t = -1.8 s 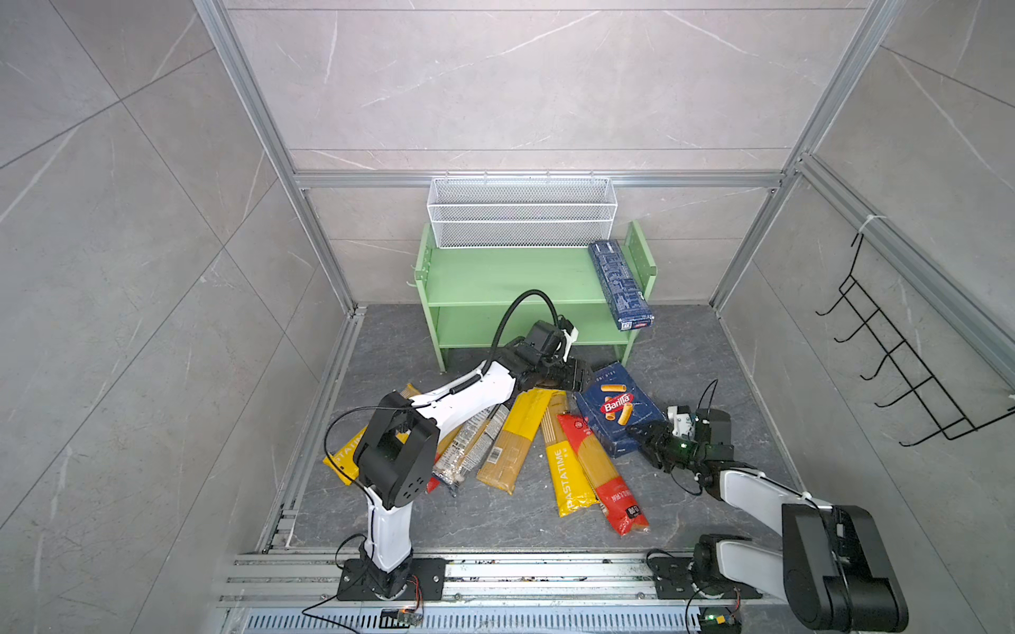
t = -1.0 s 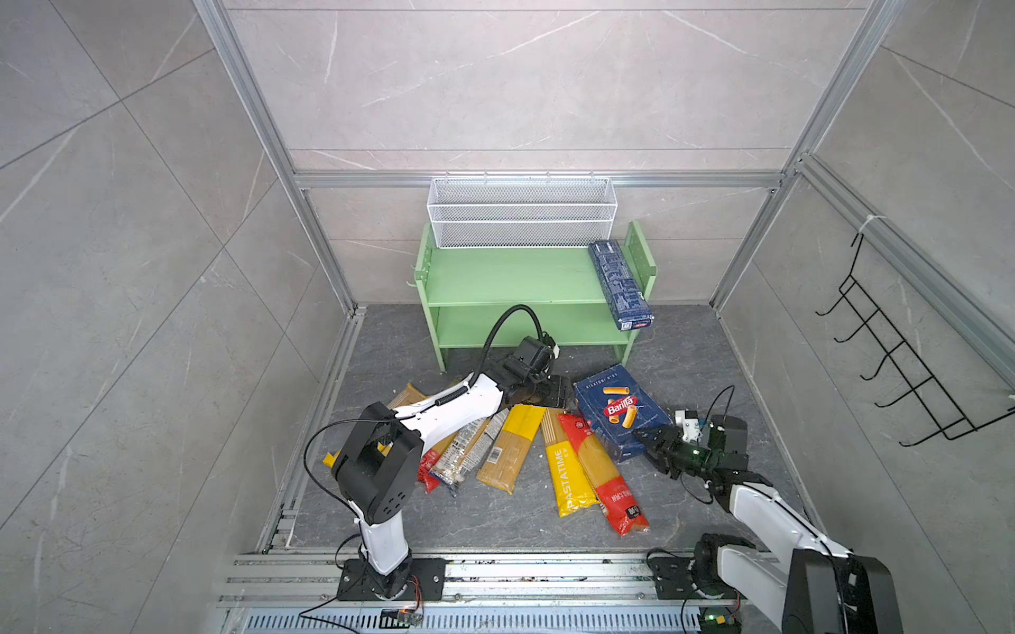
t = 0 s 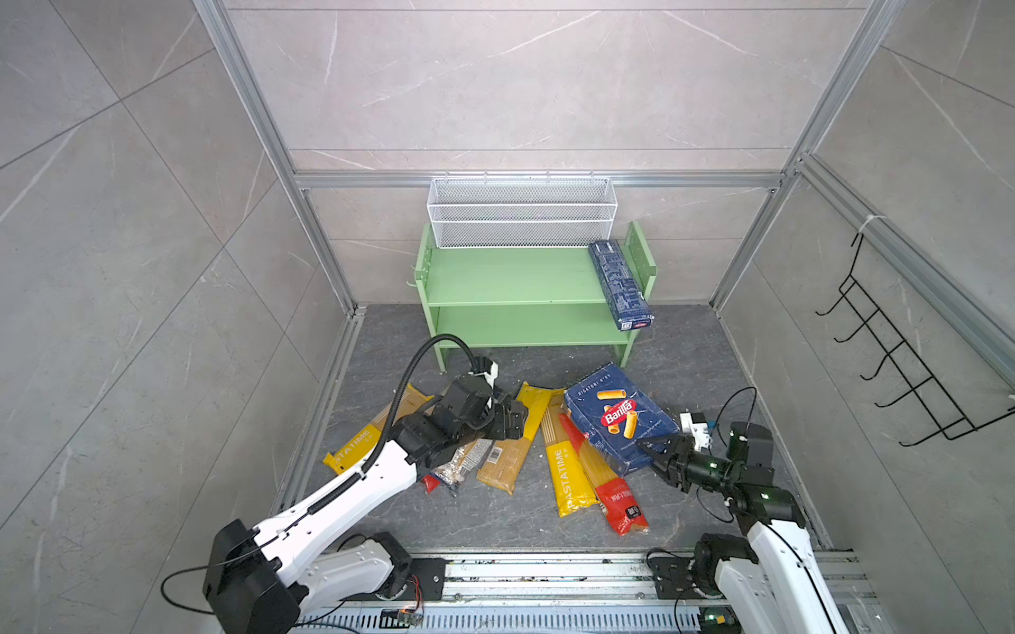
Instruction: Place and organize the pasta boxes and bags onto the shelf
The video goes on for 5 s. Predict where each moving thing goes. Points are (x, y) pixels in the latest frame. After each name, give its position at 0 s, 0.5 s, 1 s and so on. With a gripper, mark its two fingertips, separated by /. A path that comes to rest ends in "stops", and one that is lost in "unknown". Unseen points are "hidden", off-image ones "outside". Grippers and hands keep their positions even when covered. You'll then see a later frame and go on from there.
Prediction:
wide blue Barilla pasta box: (620, 417) (625, 412) (631, 398) (632, 375) (616, 339) (574, 303) (539, 265) (550, 269) stops
robot's left gripper: (486, 410)/(526, 412) (466, 428)/(507, 428) (467, 429)/(507, 429) (469, 428)/(509, 429) (473, 420)/(514, 422) (471, 406)/(511, 407) (466, 402)/(505, 400) (468, 400)/(506, 398) (467, 399)/(505, 397) (467, 399)/(505, 397) (465, 364)/(501, 358)
robot's right gripper: (637, 443)/(639, 453) (643, 443)/(645, 452) (649, 428)/(650, 438) (653, 405)/(653, 416) (638, 369)/(640, 381) (594, 325)/(599, 336) (560, 284)/(566, 294) (563, 288)/(571, 298) (563, 281)/(572, 296) (557, 271)/(575, 301) (563, 275)/(580, 306)

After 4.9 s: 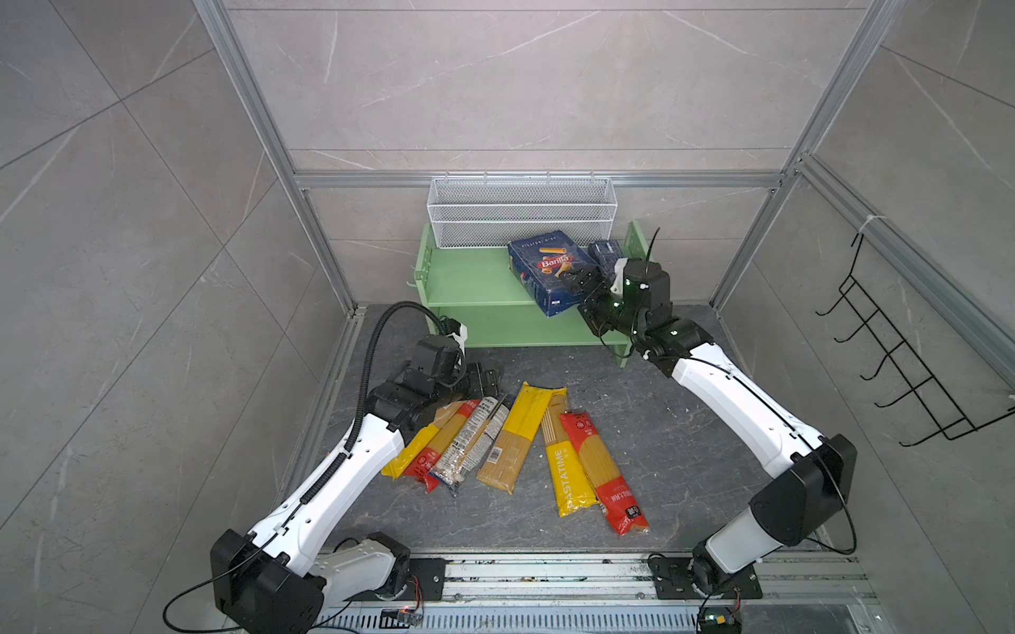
robot's left gripper: (464, 375)/(502, 371) (478, 321)/(511, 315) (489, 267)/(518, 262) (493, 257)/(519, 252) (495, 255)/(525, 248) (463, 289)/(508, 284) (453, 444)/(497, 448) (449, 444)/(494, 447) (446, 443)/(491, 445) stops
robot's right gripper: (561, 274)/(579, 305) (588, 276)/(608, 305) (599, 311)/(625, 332) (607, 314)/(634, 333) (615, 314)/(641, 333) (609, 349)/(645, 361) (586, 451)/(628, 451) (594, 490)/(635, 489) (587, 493)/(622, 492) (592, 488)/(606, 488) (594, 487)/(606, 486)

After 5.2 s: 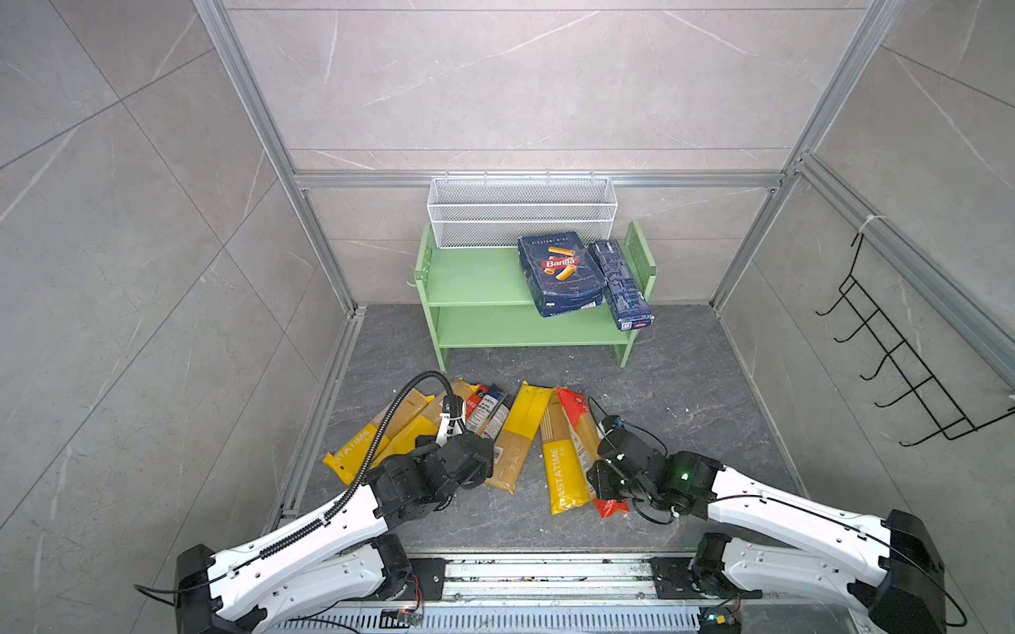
red spaghetti bag: (592, 453) (585, 452) (574, 437) (544, 411) (477, 330) (477, 279) (496, 277) (487, 289) stops
robot's left gripper: (440, 440)/(486, 442) (441, 440)/(486, 442) (441, 437)/(486, 440) (431, 431)/(476, 431) (431, 429)/(475, 426) (435, 428)/(479, 426) (438, 424)/(482, 421) (442, 419)/(484, 416) (438, 415)/(481, 412) (430, 332)/(472, 326) (463, 281)/(500, 276)
robot's right gripper: (589, 476)/(599, 475) (583, 476)/(594, 475) (575, 464)/(585, 463) (547, 439)/(557, 436) (484, 360)/(496, 357) (478, 307)/(489, 306) (494, 302)/(503, 302) (484, 283)/(507, 285) (476, 277)/(501, 279) (511, 313)/(540, 310) (560, 365)/(588, 359)

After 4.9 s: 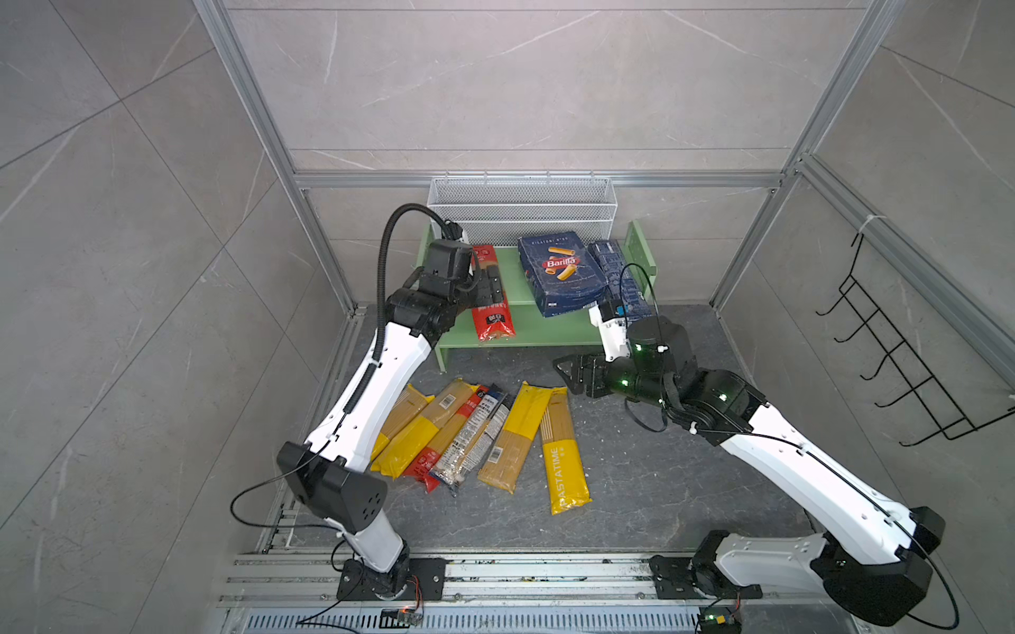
robot's left gripper: (460, 284)/(498, 278) (462, 273)/(497, 266) (469, 277)/(501, 271) (480, 270)/(504, 265) (487, 265)/(506, 258) (491, 264)/(515, 255) (467, 302)/(496, 294) (481, 307)/(508, 299) (492, 307)/(523, 299) (452, 336)/(497, 330) (478, 445)/(521, 457)
robot's right gripper: (554, 363)/(583, 358) (569, 361)/(598, 355) (575, 355)/(605, 351) (582, 356)/(613, 353) (588, 355)/(619, 353) (592, 355)/(623, 352) (584, 370)/(616, 366) (597, 368)/(628, 366) (605, 374)/(637, 372) (607, 384)/(644, 381) (612, 419)/(647, 417)

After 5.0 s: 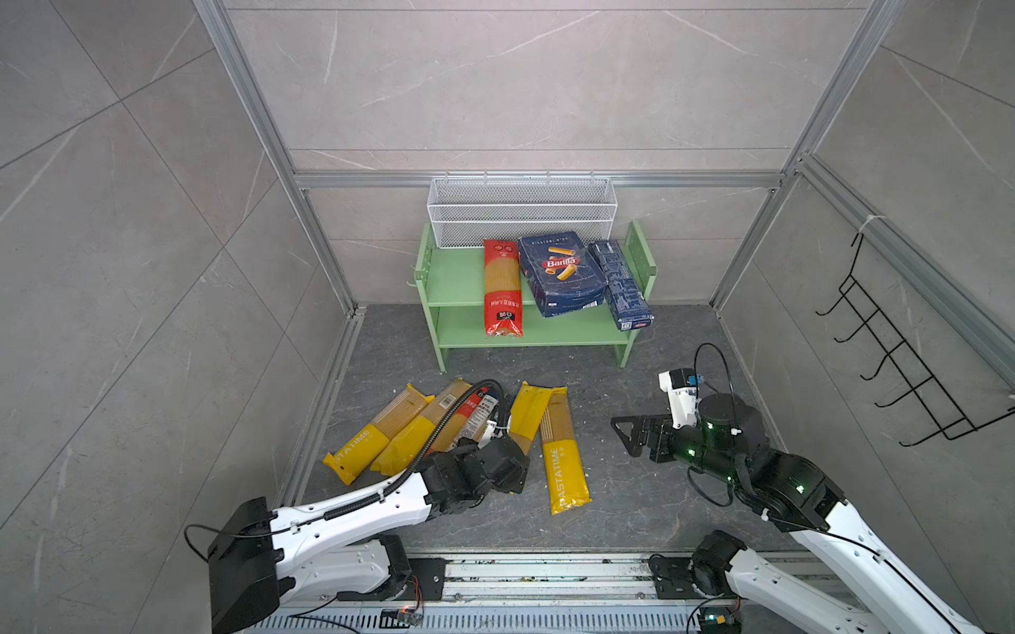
yellow spaghetti bag with barcode: (515, 437) (517, 437) (518, 437) (521, 437) (522, 437) (514, 449) (496, 478) (475, 467) (453, 451) (452, 411) (451, 349)
robot's left gripper: (479, 448)/(521, 460) (480, 450)/(519, 456) (495, 447)/(532, 452) (505, 437)/(540, 442) (512, 439)/(530, 440) (512, 447)/(530, 448) (486, 472)/(505, 476) (459, 470)/(477, 473) (442, 446)/(460, 448) (447, 404)/(465, 408) (445, 340)/(463, 341)
robot's right gripper: (612, 421)/(647, 419) (613, 436)/(645, 433) (615, 439)/(647, 435) (606, 454)/(639, 452) (585, 483)/(622, 476) (580, 472)/(618, 466) (578, 468)/(616, 461) (572, 462)/(610, 454) (564, 449)/(602, 439) (562, 438)/(600, 427) (563, 431)/(601, 418)

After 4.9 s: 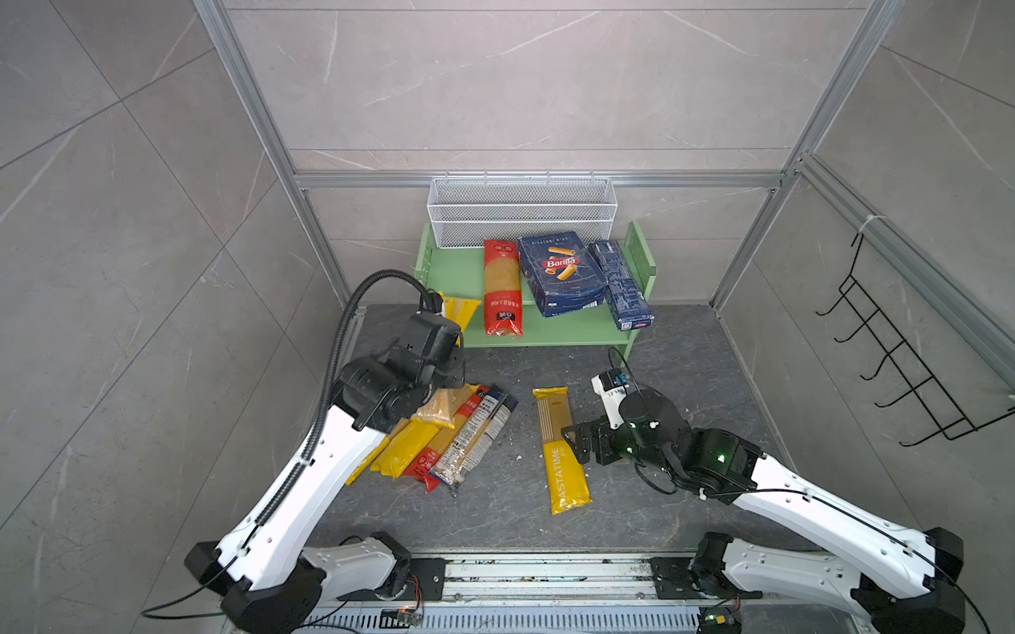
yellow spaghetti bag with barcode: (449, 361) (460, 300) (462, 279) stops
robot's left gripper: (438, 356)/(456, 356) (457, 287)/(473, 287) (458, 277)/(471, 276) (450, 273)/(480, 270) (463, 283)/(509, 285) (466, 440)/(508, 450) (451, 455)/(495, 461) (440, 456)/(484, 459) (435, 456)/(480, 459) (430, 454)/(475, 456) (431, 449)/(477, 452)
robot's right gripper: (563, 432)/(601, 419) (566, 424)/(604, 410) (574, 405)/(615, 395) (571, 403)/(612, 394) (576, 425)/(617, 416) (574, 477)/(613, 467) (554, 486)/(592, 474) (545, 479)/(581, 469) (552, 468)/(561, 467) (570, 487)/(580, 485) (583, 487)/(593, 484)

